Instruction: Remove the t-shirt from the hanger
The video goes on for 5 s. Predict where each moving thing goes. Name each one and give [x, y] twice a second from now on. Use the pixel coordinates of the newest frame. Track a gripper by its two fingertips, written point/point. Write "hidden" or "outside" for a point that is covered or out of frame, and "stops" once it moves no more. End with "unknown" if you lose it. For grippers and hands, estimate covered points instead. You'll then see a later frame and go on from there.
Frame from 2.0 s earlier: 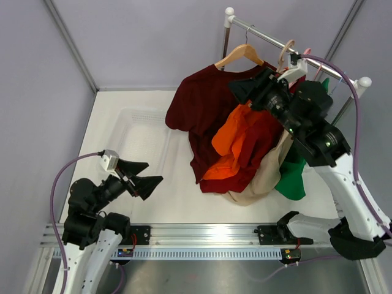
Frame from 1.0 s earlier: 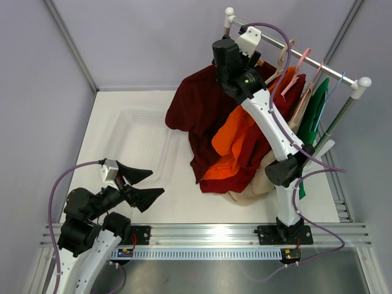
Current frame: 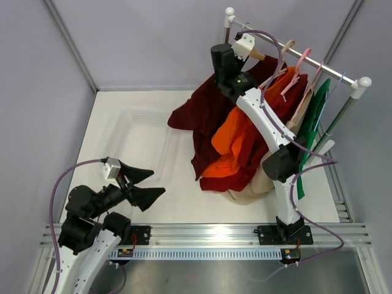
maroon t-shirt: [211, 113] [213, 113] [213, 113] [213, 113] [211, 115] [202, 129] [202, 130] [206, 127] [198, 127] [189, 116] [181, 86]
wooden hanger: [243, 57] [238, 51] [239, 48] [234, 56] [225, 68] [213, 80] [210, 82] [215, 72] [205, 72] [212, 76] [232, 74]
robot's left gripper: [154, 171]/[165, 188] [156, 170]/[168, 184] [157, 167]/[169, 180] [158, 166]/[169, 179] [158, 162]/[169, 175] [163, 153]/[175, 163] [189, 153]/[203, 164] [197, 159]/[197, 160] [185, 181]/[185, 181] [185, 179]/[185, 179] [175, 116]/[198, 120]
robot's right gripper: [225, 61]/[234, 66] [225, 57]/[230, 61] [226, 52]/[232, 56] [223, 56]/[228, 59] [213, 69]/[218, 72] [196, 86]/[202, 88] [198, 85]/[204, 87] [202, 75]/[209, 76] [198, 59]/[205, 61] [196, 61]/[201, 62] [226, 65]/[227, 65]

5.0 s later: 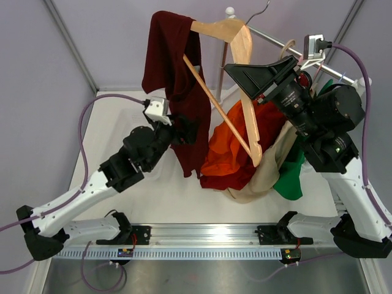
maroon t-shirt: [181, 86] [173, 104] [158, 83] [123, 89] [136, 132] [139, 149] [138, 153] [138, 153] stops
wooden hanger: [233, 73] [230, 80] [290, 83] [264, 98] [245, 93] [225, 89] [216, 81] [219, 79] [222, 88] [226, 82] [227, 71]
robot's left gripper: [175, 115]/[198, 120] [183, 90]/[185, 90] [136, 35]/[138, 35] [106, 41]/[107, 41] [132, 109]/[135, 107] [124, 120]/[144, 114] [128, 125]/[148, 120] [125, 122]/[144, 115] [125, 131]/[145, 123] [126, 129]/[145, 125] [138, 141]/[155, 142]
robot's right gripper: [226, 65]/[227, 65] [233, 82]/[233, 81] [301, 103]/[300, 101] [274, 111]/[275, 109] [244, 91]/[246, 91] [228, 82]/[232, 82] [216, 66]/[219, 67] [219, 73]/[222, 74] [223, 80]/[227, 81] [235, 68]/[239, 69] [229, 60]/[232, 60]

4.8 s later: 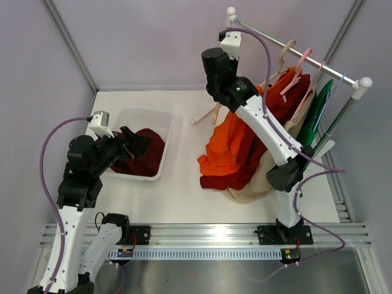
wooden hanger: [224, 75] [233, 64] [232, 63] [232, 67] [236, 70] [235, 66] [233, 63] [233, 62] [233, 62] [233, 63] [233, 65]
beige plastic hanger: [276, 75] [276, 75] [276, 75] [276, 75] hidden [276, 75] [276, 75] hidden hidden hidden [269, 65]
robot's left gripper: [134, 139]/[151, 137] [142, 144]/[159, 148] [142, 145]/[159, 149] [143, 145]/[159, 149] [151, 145]/[167, 149] [177, 157]/[192, 169] [170, 163]/[185, 176] [170, 166]/[185, 179] [170, 166]/[185, 179] [172, 166]/[187, 179] [174, 166]/[189, 179]
robot's right gripper: [228, 66]/[231, 67] [236, 53]/[239, 54] [234, 53]/[237, 53] [234, 60]/[237, 61] [231, 48]/[253, 55] [259, 81]/[267, 83] [253, 83]/[269, 89] [259, 80]/[273, 85] [268, 78]/[274, 80] [270, 79]/[271, 79] [267, 64]/[268, 65]

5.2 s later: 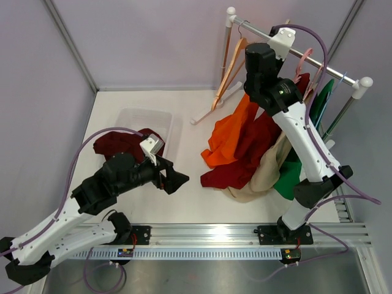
wooden hanger: [233, 66] [235, 66] [234, 66] [234, 65] [233, 63] [238, 58] stops
orange t-shirt: [234, 127] [227, 133] [221, 142] [224, 141] [219, 135] [217, 122] [216, 129] [216, 124] [216, 118] stops
beige plastic hanger: [269, 65] [244, 92] [235, 106] [236, 108] [227, 102] [228, 94] [230, 101] [232, 98] [236, 96] [246, 107] [260, 126]
robot's left gripper: [174, 164]/[189, 177] [178, 155]/[194, 169] [201, 157]/[215, 170] [211, 170]/[212, 170] [203, 177]/[210, 183] [199, 184]/[215, 199] [196, 170]/[212, 183] [201, 182]/[201, 182] [192, 206]/[192, 206] [187, 174]/[207, 186] [203, 127]/[227, 142]
robot's right gripper: [268, 64]/[269, 65] [243, 90]/[244, 90] [226, 104]/[228, 105] [228, 106]/[230, 106] [218, 100]/[219, 100] [221, 93]/[222, 94] [222, 101]/[224, 101] [222, 95]/[223, 96] [240, 80]/[241, 80] [260, 102]/[261, 102] [256, 121]/[257, 120]

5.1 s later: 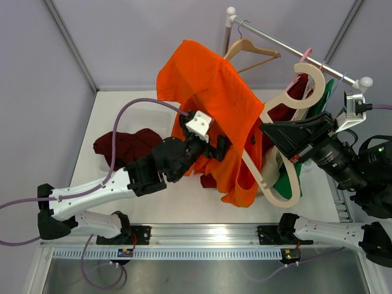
orange t-shirt: [216, 116] [186, 107] [103, 80] [123, 103] [130, 128] [136, 133] [141, 125] stops
beige plastic hanger: [263, 132] [269, 140] [269, 153] [253, 153] [240, 129] [242, 117] [248, 108] [247, 90] [248, 68] [250, 64] [252, 68]
robot's left gripper: [206, 121]/[229, 134] [156, 96]/[156, 96] [89, 47]/[89, 46] [89, 63]/[89, 63] [111, 108]/[111, 108] [105, 120]/[124, 110] [115, 123]/[135, 118] [144, 146]/[161, 151] [154, 159]/[168, 170] [155, 161]/[170, 172] [156, 161]/[170, 172]
robot's right gripper: [259, 123]/[259, 122] [268, 136]/[268, 135] [278, 155]/[278, 155] [250, 151]/[251, 150] [245, 129]/[246, 129] [234, 108]/[235, 108] [255, 103]/[256, 103] [246, 81]/[247, 82] [254, 57]/[255, 57] [255, 55]/[256, 55] [253, 64]/[254, 65]

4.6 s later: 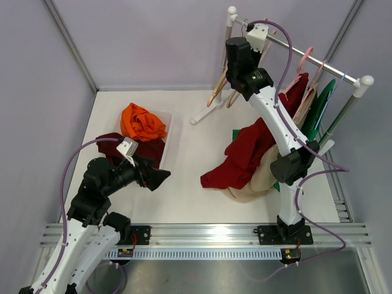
red t-shirt: [254, 144] [254, 144] [254, 144] [254, 144] [254, 144] [253, 143] [252, 137] [246, 137] [235, 147] [230, 147] [231, 149]
pink plastic hanger: [295, 76] [295, 76] [295, 76] [295, 76] [295, 76] [296, 76] [296, 71] [283, 77] [255, 100] [247, 109] [249, 110]
robot's left gripper: [156, 161]/[170, 172] [156, 161]/[170, 172] [155, 162]/[170, 173] [156, 164]/[170, 177] [161, 169]/[173, 184] [162, 170]/[174, 185] [163, 170]/[175, 184] [166, 167]/[177, 181] [176, 169]/[186, 184] [203, 175]/[219, 194] [220, 196]/[220, 196]
robot's right gripper: [254, 59]/[254, 60] [251, 64]/[254, 65] [258, 60]/[281, 71] [280, 86]/[290, 92] [280, 87]/[296, 97] [289, 84]/[296, 90] [293, 80]/[294, 81] [283, 73]/[284, 74] [248, 102]/[249, 103] [237, 111]/[238, 111] [248, 102]/[249, 102]

